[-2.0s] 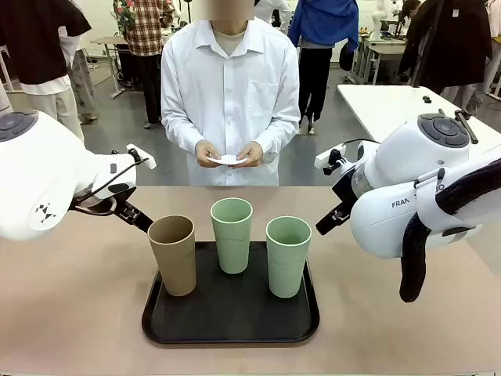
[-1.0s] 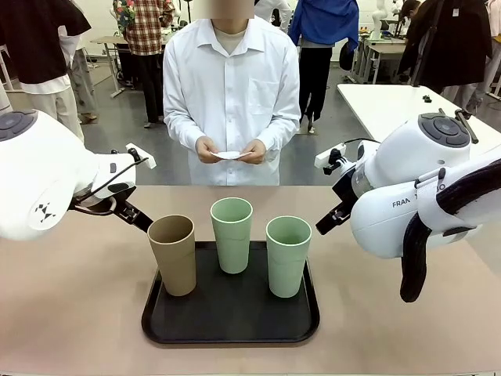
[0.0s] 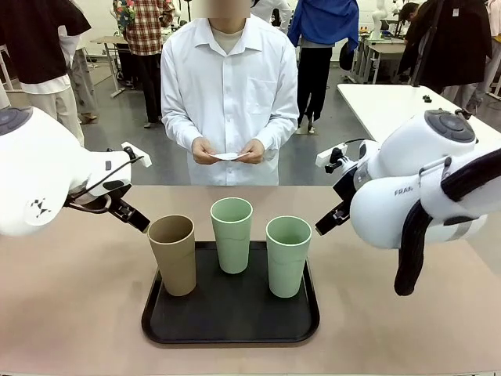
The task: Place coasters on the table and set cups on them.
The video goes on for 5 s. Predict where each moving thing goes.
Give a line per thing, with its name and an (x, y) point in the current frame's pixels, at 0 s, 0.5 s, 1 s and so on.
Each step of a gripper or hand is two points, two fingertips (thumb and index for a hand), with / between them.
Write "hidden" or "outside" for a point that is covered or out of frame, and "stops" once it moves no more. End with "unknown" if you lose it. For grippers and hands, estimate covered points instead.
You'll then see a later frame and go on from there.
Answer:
white paper coaster: (229, 156) (224, 156) (223, 154) (231, 154) (234, 152) (234, 154) (234, 157) (166, 170) (113, 193) (81, 221) (81, 221)
white paper coaster: (229, 157) (224, 157) (223, 154) (231, 155) (235, 153) (235, 155) (235, 157) (237, 146) (238, 141) (237, 143) (225, 149)
white paper coaster: (229, 157) (224, 157) (223, 154) (231, 155) (235, 153) (235, 155) (235, 157) (238, 147) (239, 142) (238, 143) (225, 149)
hand on the left: (215, 153)/(220, 159) (211, 152)/(214, 158) (209, 150)/(214, 156) (216, 151)/(220, 157) (219, 150)/(223, 155) (221, 152)/(223, 157) (222, 154)/(223, 159) (157, 165)/(151, 168) (107, 186)/(95, 182) (78, 211)/(63, 200) (214, 152)/(208, 143)
hand on the right: (241, 152)/(236, 160) (237, 153)/(233, 160) (236, 150)/(229, 158) (244, 152)/(239, 159) (249, 149)/(243, 157) (248, 151)/(243, 158) (247, 154)/(242, 161) (248, 146)/(239, 152) (248, 142)/(238, 148) (248, 143)/(239, 148) (236, 146)/(226, 154)
robot's left gripper: (146, 230)/(121, 213) (122, 234)/(97, 218) (101, 239)/(75, 222) (96, 201)/(88, 204) (33, 175)/(56, 207) (28, 183)/(37, 218) (17, 194)/(20, 230) stops
robot's right gripper: (346, 214)/(320, 230) (382, 211)/(354, 229) (403, 223)/(375, 242) (412, 221)/(393, 208) (449, 232)/(447, 196) (459, 251)/(459, 216) (462, 252)/(461, 218) stops

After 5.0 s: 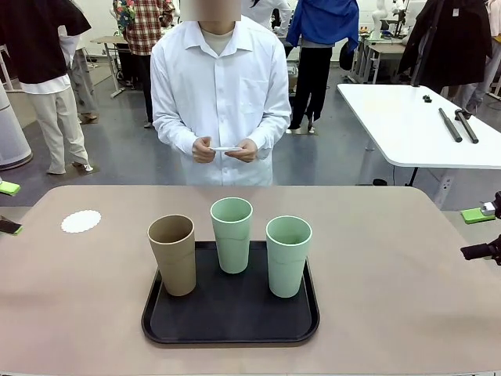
white paper coaster: (225, 149) (217, 152) (218, 152) (228, 151) (235, 151) stops
white paper coaster: (225, 149) (217, 152) (218, 153) (228, 152) (235, 152) stops
hand on the left: (214, 152)/(208, 143) (207, 155)/(204, 149) (209, 156)/(207, 150) (218, 154)/(218, 149) (224, 155)/(223, 150) (225, 155)/(223, 150) (225, 155)/(223, 150) (225, 155)/(223, 150) (223, 155)/(223, 152) (223, 152)/(224, 157) (222, 152)/(224, 158)
hand on the right: (236, 146)/(226, 154) (225, 150)/(218, 156) (226, 150)/(220, 156) (237, 150)/(232, 156) (243, 150)/(239, 157) stops
robot's left gripper: (17, 194)/(20, 230) (17, 194)/(20, 230) (33, 193)/(34, 220) (97, 224)/(93, 213) (118, 234)/(113, 202) (117, 239)/(114, 208) (120, 213)/(127, 188) (102, 237)/(131, 217) (117, 252)/(141, 230) (123, 250)/(144, 227) (123, 251)/(144, 228)

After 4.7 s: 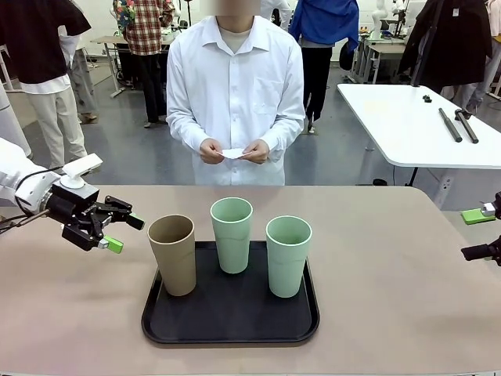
brown cup: (174, 255) (174, 255) (174, 255) (174, 255) (174, 255) (179, 254) (179, 255) (178, 259) (179, 261) stops
robot's left gripper: (123, 250)/(144, 227) (125, 258)/(146, 233) (133, 257)/(152, 234) (141, 262)/(161, 239) (154, 259)/(172, 236) (164, 267)/(182, 244) (166, 272)/(185, 248) (169, 284)/(191, 260) (172, 291)/(196, 265) (174, 291)/(198, 265) (178, 288)/(199, 265)

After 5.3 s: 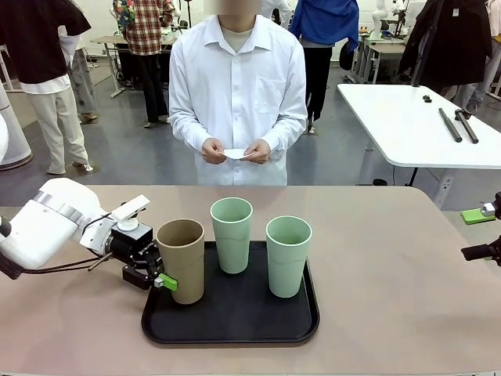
brown cup: (182, 260) (171, 195) (159, 153) (137, 150) (93, 142) (71, 149) (60, 155) (52, 162) (52, 170) (54, 179) (62, 187)
robot's left gripper: (180, 286)/(199, 265) (168, 207)/(182, 186) (166, 184)/(177, 165) (136, 161)/(144, 146) (96, 156)/(99, 145) (72, 169)/(74, 160) (60, 175)/(62, 166) (60, 176)/(62, 167) (60, 187)/(68, 175) (58, 198)/(69, 184) (67, 205)/(77, 191)

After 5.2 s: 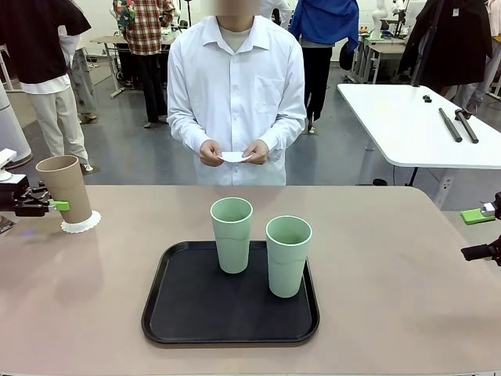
robot's left gripper: (70, 207)/(80, 192) (73, 208)/(82, 194) (73, 211)/(82, 197) (74, 212)/(83, 198) (71, 215)/(83, 198) (69, 217)/(82, 200) (63, 222)/(77, 204) (55, 227)/(70, 210) (41, 210)/(44, 193) (22, 203)/(13, 188) outside

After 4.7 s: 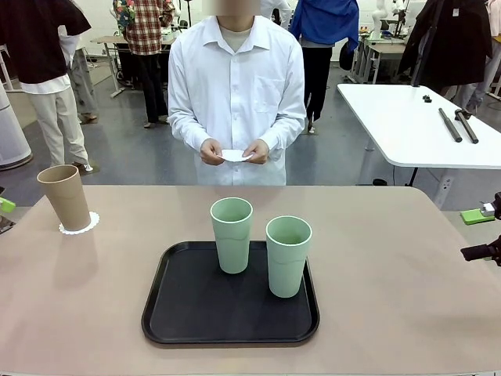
white paper coaster: (233, 155) (233, 155) (233, 156) (233, 157) (233, 157) (233, 157) (233, 157) (234, 156) (235, 156) (236, 159) (234, 180)
white paper coaster: (235, 156) (235, 156) (234, 157) (234, 157) (234, 157) (234, 157) (234, 157) (235, 157) (237, 156) (239, 154) (243, 146)
hand on the left: (222, 154)/(224, 160) (222, 154)/(224, 160) (221, 155)/(223, 160) (222, 156)/(223, 161) (222, 157)/(223, 161) (221, 157)/(222, 162) (221, 156)/(222, 161) (222, 155)/(223, 161) (224, 155)/(224, 160) (225, 159)/(224, 163) (222, 180)/(219, 185)
hand on the right: (243, 154)/(240, 161) (243, 154)/(240, 161) (243, 156)/(240, 161) (243, 157)/(240, 162) (243, 157)/(239, 163) (243, 157)/(239, 163) (243, 157)/(239, 163) (245, 156)/(241, 162) (248, 154)/(243, 161) (250, 152)/(245, 159) (253, 144)/(245, 151)
robot's left gripper: (12, 209)/(3, 193) (3, 214)/outside (35, 213)/(22, 190) (26, 214)/(15, 191) (29, 214)/(12, 193) (27, 209)/outside (21, 203)/outside outside outside outside outside

